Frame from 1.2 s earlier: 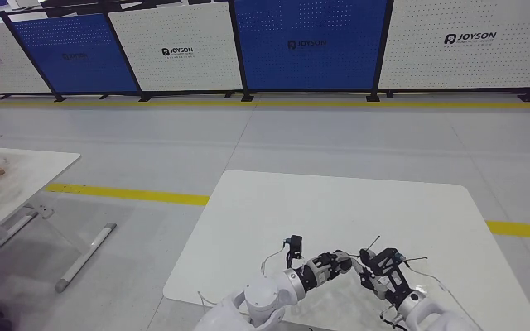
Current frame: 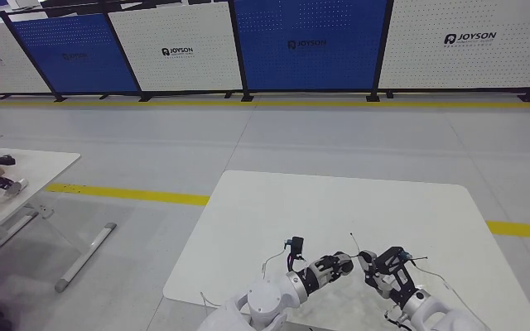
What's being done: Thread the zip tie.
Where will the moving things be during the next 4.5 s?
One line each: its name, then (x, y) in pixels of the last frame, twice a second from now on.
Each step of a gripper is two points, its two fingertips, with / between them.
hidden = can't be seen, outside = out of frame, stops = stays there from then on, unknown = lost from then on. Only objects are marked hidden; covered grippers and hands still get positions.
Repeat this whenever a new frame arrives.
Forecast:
black zip tie: (344, 257) (343, 255) (341, 250) (339, 247) (339, 249) (335, 243) (331, 238) (330, 238) (320, 235) (317, 236)
black zip tie: (358, 248) (361, 251) (359, 251) (355, 250) (357, 252) (350, 247) (343, 244) (341, 243) (331, 239) (327, 240)
robot's left gripper: (351, 255)/(351, 254) (351, 253)/(351, 253) (350, 248)/(350, 248) (346, 244)/(346, 244) (345, 245)/(345, 245) (341, 239)/(341, 239) (337, 236)/(337, 236) (334, 233)/(334, 233) (322, 228)/(322, 228) (321, 231)/(321, 231)
robot's right gripper: (356, 255)/(357, 254) (355, 257)/(355, 257) (354, 259)/(354, 258) (353, 260)/(354, 259) (353, 260)/(353, 260) (352, 266)/(380, 247) (381, 271)/(420, 253) (384, 268)/(422, 251) (437, 258)/(467, 260) (438, 258)/(467, 260)

